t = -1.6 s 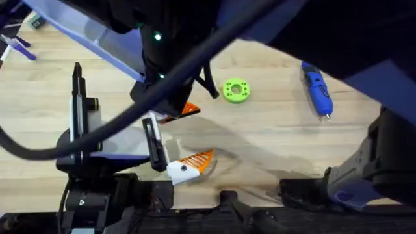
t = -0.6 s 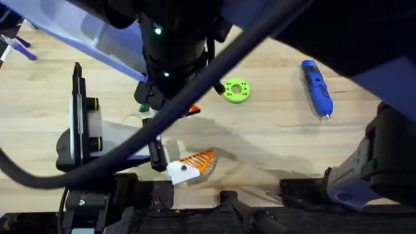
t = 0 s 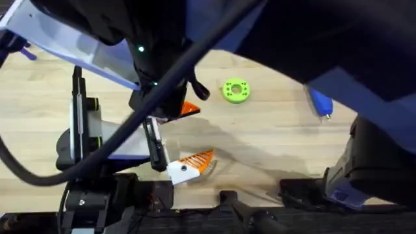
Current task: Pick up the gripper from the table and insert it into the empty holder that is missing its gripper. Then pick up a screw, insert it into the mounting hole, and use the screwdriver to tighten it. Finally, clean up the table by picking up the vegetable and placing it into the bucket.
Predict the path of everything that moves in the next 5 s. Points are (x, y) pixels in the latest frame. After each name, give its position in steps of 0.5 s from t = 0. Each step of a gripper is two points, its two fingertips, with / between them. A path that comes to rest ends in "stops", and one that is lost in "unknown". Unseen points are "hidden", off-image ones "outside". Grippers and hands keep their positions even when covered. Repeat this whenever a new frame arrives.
small black screw: hidden hidden hidden hidden hidden (168, 109) (168, 109) (168, 109) (168, 109) (168, 109) (170, 118)
robot's right gripper: (167, 105)/(167, 105) (165, 105)/(165, 105) (165, 105)/(165, 105) (163, 106)/(163, 106) (163, 117)/(172, 87) (164, 98)/(187, 57) (200, 73)/(233, 45) (286, 80)/(325, 78) (314, 78)/(355, 84) stops

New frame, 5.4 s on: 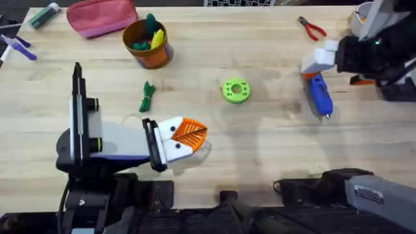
blue electric screwdriver: (318, 90) (318, 90) (318, 90) (318, 90) (318, 90) (318, 90) (318, 89) (320, 84) (320, 56) (286, 22) (239, 12)
robot's right gripper: (311, 75)/(351, 81) (316, 67)/(355, 71) (310, 78)/(342, 77) (302, 80)/(330, 76) (302, 83)/(329, 80) (301, 85)/(326, 82) (314, 83)/(315, 83) (315, 85)/(315, 85) (319, 48)/(319, 48) outside outside

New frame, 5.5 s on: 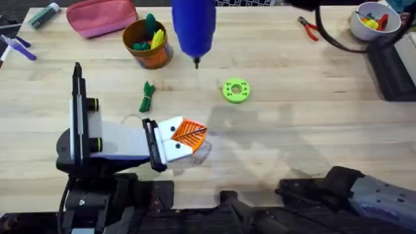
blue electric screwdriver: (193, 3) (178, 20) (163, 37) (150, 51) (147, 54) (138, 58) (135, 60) (135, 61) (135, 63) (135, 64) (134, 67)
robot's right gripper: outside outside (131, 13)/(131, 13) (125, 53)/(125, 53) (126, 66)/(126, 66) (123, 72)/(123, 72) (129, 75)/(129, 75) (135, 78)/(135, 78) (130, 77)/(130, 77) (125, 82)/(125, 82) (126, 84)/(126, 84)

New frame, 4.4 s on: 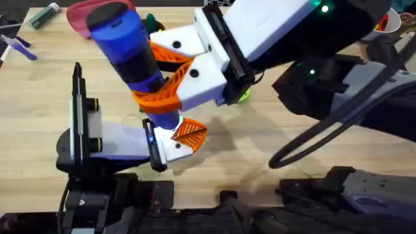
blue electric screwdriver: (135, 64) (135, 66) (134, 68) (133, 71) (133, 74) (133, 73) (133, 70) (136, 71) (136, 74) stops

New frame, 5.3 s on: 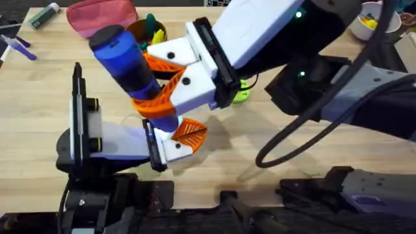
blue electric screwdriver: (134, 76) (133, 75) (133, 76) (127, 42) (168, 45) (250, 42) (289, 66) (289, 80) (286, 84) stops
small black screw: hidden hidden hidden (173, 129) (173, 129) (173, 129) (173, 129) (173, 129) (173, 129) (170, 119) (160, 105)
robot's left gripper: (208, 130)/(208, 130) (208, 130)/(208, 130) (208, 130)/(208, 130) (208, 130)/(208, 130) (208, 130)/(208, 130) (208, 130)/(208, 130) (208, 130)/(208, 130) (208, 130)/(208, 130) (208, 130)/(208, 130) (202, 113)/(215, 150) (198, 105)/(214, 139)
robot's right gripper: (126, 91)/(126, 91) (127, 90)/(127, 90) (126, 89)/(126, 89) (103, 43)/(103, 43) (153, 45)/(153, 45) (243, 34)/(243, 34) (273, 64)/(273, 64) (279, 80)/(279, 80) (272, 92)/(282, 72) (267, 72)/(285, 48) (249, 43)/(284, 18)

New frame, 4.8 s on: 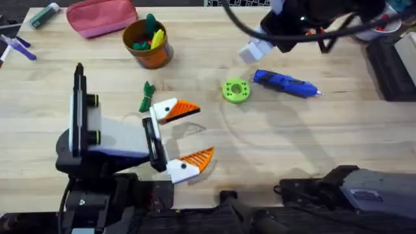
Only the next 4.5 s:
green toy vegetable bundle: (147, 97) (147, 97) (147, 97) (147, 97) (145, 97) (142, 97) (138, 92) (128, 53) (128, 26) (142, 38)
small black screw: (167, 109) (150, 99) (109, 80) hidden hidden hidden hidden hidden hidden hidden
robot's left gripper: (202, 112)/(215, 148) (186, 96)/(209, 123) (147, 82)/(181, 95) (122, 63)/(159, 69) (120, 85)/(150, 86) (132, 98)/(154, 99) (144, 97)/(144, 97) (125, 37)/(125, 37) (135, 23)/(135, 23) (118, 30)/(150, 31)
robot's right gripper: (249, 48)/(278, 19) (270, 48)/(312, 35) (284, 83)/(325, 80) (290, 100)/(328, 101) (289, 100)/(328, 101) (290, 99)/(329, 101) stops

